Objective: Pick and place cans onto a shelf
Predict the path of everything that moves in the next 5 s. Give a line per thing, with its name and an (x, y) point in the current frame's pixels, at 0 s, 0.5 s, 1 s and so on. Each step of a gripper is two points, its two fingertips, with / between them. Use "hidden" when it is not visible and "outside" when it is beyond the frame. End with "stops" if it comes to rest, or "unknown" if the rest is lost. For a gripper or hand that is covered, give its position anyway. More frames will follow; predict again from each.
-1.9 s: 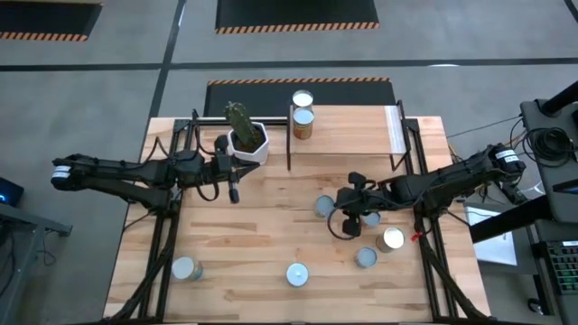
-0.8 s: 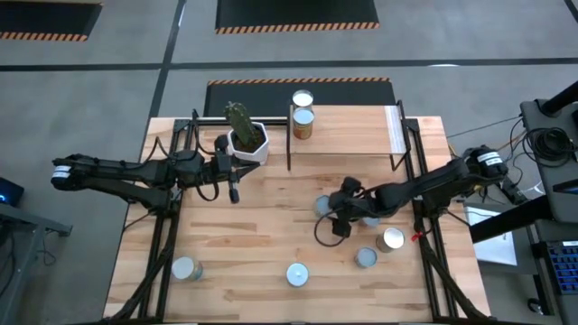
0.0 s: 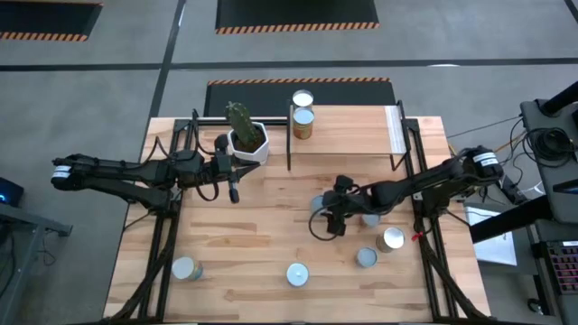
green-labelled can: (320, 206) (328, 181) (343, 151) (347, 141) (347, 139) (347, 139) (347, 138) (363, 137) (376, 137) stops
robot's right gripper: (319, 213)/(322, 199) (328, 189)/(331, 173) (343, 154)/(348, 139) (345, 145)/(351, 130) (344, 140)/(352, 123) (346, 133)/(353, 117) (345, 130)/(345, 130) (361, 131)/(361, 131) (376, 132)/(376, 132) (376, 124)/(376, 124) (358, 159)/(358, 159)

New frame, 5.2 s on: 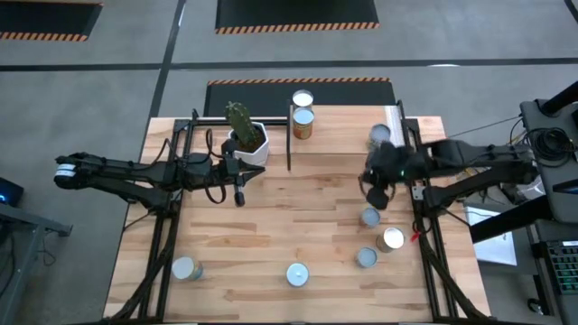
robot's right gripper: (358, 181)/(358, 181) (373, 211)/(373, 211) (372, 214)/(377, 210) (361, 222)/(376, 211) (361, 224)/(376, 213) (363, 224)/(375, 215) (341, 217)/(352, 205) (333, 165)/(341, 150) (337, 143)/(345, 129) (337, 146)/(345, 132) (335, 147)/(344, 130)

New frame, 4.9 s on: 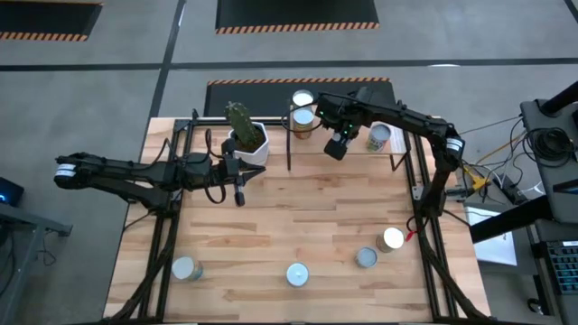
tall teal and yellow can: (187, 269) (187, 269) (187, 269) (187, 269) (187, 269) (187, 269) (187, 269) hidden hidden hidden (258, 230)
robot's left gripper: (265, 168)/(266, 168) (265, 168)/(266, 168) (265, 168)/(266, 168) (265, 185)/(265, 185) (241, 198)/(241, 198) (217, 233)/(219, 235) (180, 262)/(196, 264) (168, 266)/(192, 271) (171, 265)/(192, 270) (176, 267)/(195, 273) (238, 218)/(253, 232)
robot's right gripper: (335, 147)/(344, 130) (335, 142)/(344, 126) (335, 135)/(338, 129) (314, 157)/(314, 154) (317, 169)/(317, 167) (320, 172)/(321, 169) (320, 172)/(321, 170) (321, 173)/(321, 171) (321, 174)/(321, 171) (322, 174)/(322, 172) (330, 176)/(330, 173)

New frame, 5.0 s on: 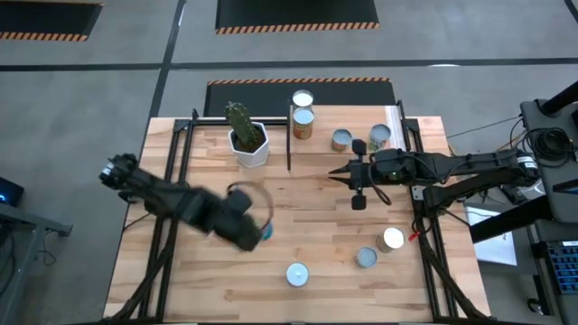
tall teal and yellow can: (258, 230) (298, 179) (306, 160) (311, 146) (312, 141) stops
robot's left gripper: (238, 218)/(253, 232) (282, 163)/(291, 182) (294, 142)/(301, 160) (303, 133)/(299, 153) (301, 125)/(302, 146) (307, 129)/(307, 149) (307, 127)/(308, 149) (309, 125)/(310, 147) (310, 164)/(304, 186) (289, 160)/(289, 185) (279, 155)/(284, 178)
robot's right gripper: (330, 176)/(330, 173) (347, 170)/(348, 167) (347, 171)/(347, 168) (347, 170)/(347, 168) (347, 170)/(347, 168) (347, 170)/(347, 168) (347, 168)/(347, 166) (347, 168)/(347, 166) (347, 167)/(347, 164) (344, 161)/(345, 158) (327, 149)/(327, 148)

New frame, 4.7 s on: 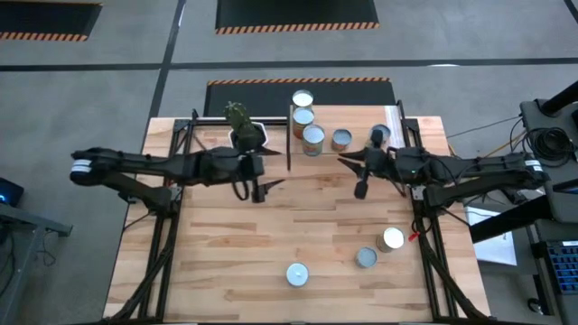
robot's left gripper: (281, 154)/(285, 179) (279, 158)/(284, 179) (280, 164)/(282, 172) stops
robot's right gripper: (338, 156)/(339, 154) (327, 144)/(327, 144) (320, 131)/(320, 131) (307, 135)/(307, 135) (313, 134)/(313, 134) (317, 150)/(317, 150) (329, 135)/(329, 135) (326, 127)/(326, 127) (318, 126)/(318, 126) (321, 132)/(321, 132) (319, 133)/(319, 133)

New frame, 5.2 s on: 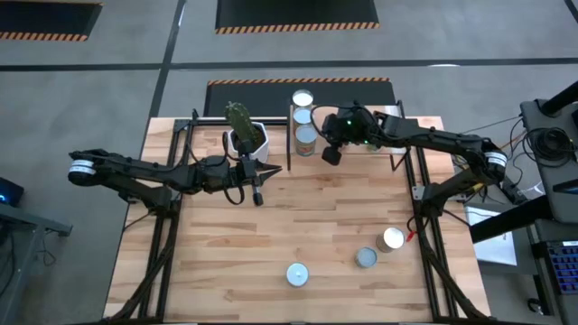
can with shiny silver lid: (297, 274) (297, 274) (297, 274) (297, 274) (297, 274) (297, 274) (297, 274) (297, 274) (297, 274) (303, 255) (310, 230)
robot's left gripper: (281, 168)/(281, 168) (281, 167)/(282, 168) (281, 168)/(281, 168) (281, 171)/(281, 171) (282, 184)/(282, 185) stops
robot's right gripper: (319, 132)/(319, 132) (315, 129)/(315, 129) (314, 128)/(314, 128) (317, 135)/(317, 135) (312, 199)/(312, 199) (310, 260)/(310, 260) (299, 272)/(299, 270) (301, 285)/(294, 265) (305, 286)/(297, 261) (303, 289)/(293, 266) (303, 284)/(295, 266)

